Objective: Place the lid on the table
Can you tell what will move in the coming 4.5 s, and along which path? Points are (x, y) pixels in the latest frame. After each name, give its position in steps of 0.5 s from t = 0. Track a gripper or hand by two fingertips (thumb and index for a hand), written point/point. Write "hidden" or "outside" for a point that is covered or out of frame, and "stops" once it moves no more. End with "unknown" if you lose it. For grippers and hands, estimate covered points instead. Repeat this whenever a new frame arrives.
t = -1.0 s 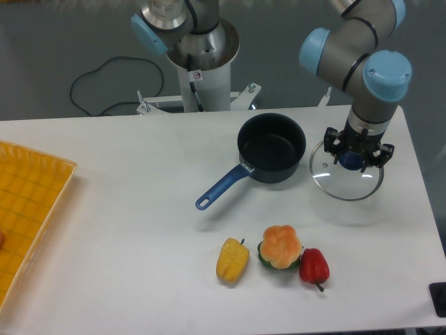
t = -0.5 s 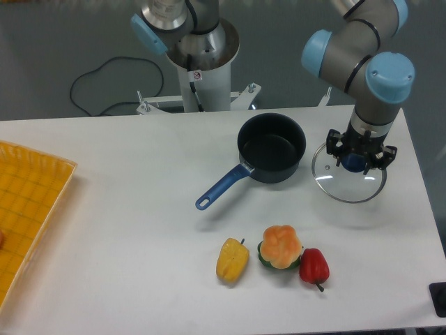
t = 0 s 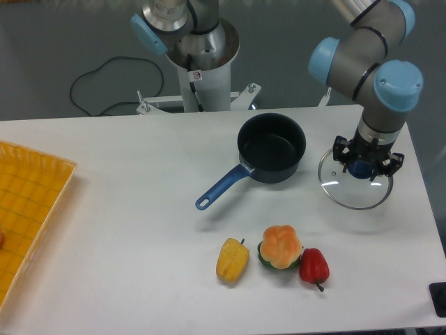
glass lid with blue knob: (355, 178) (355, 192) (353, 207) (353, 210) (352, 212) stops
human hand with wristwatch: outside outside outside outside outside outside outside (177, 247)/(190, 243) (203, 220)/(205, 213) (225, 195)/(217, 186)
gripper: (367, 177)/(350, 172) (367, 190)/(350, 184) (364, 208)/(347, 201) (366, 210)/(349, 204) (363, 212)/(346, 205) (362, 212)/(345, 206) (363, 212)/(343, 205) (367, 215)/(339, 204) (372, 214)/(337, 201) (384, 199)/(346, 188)

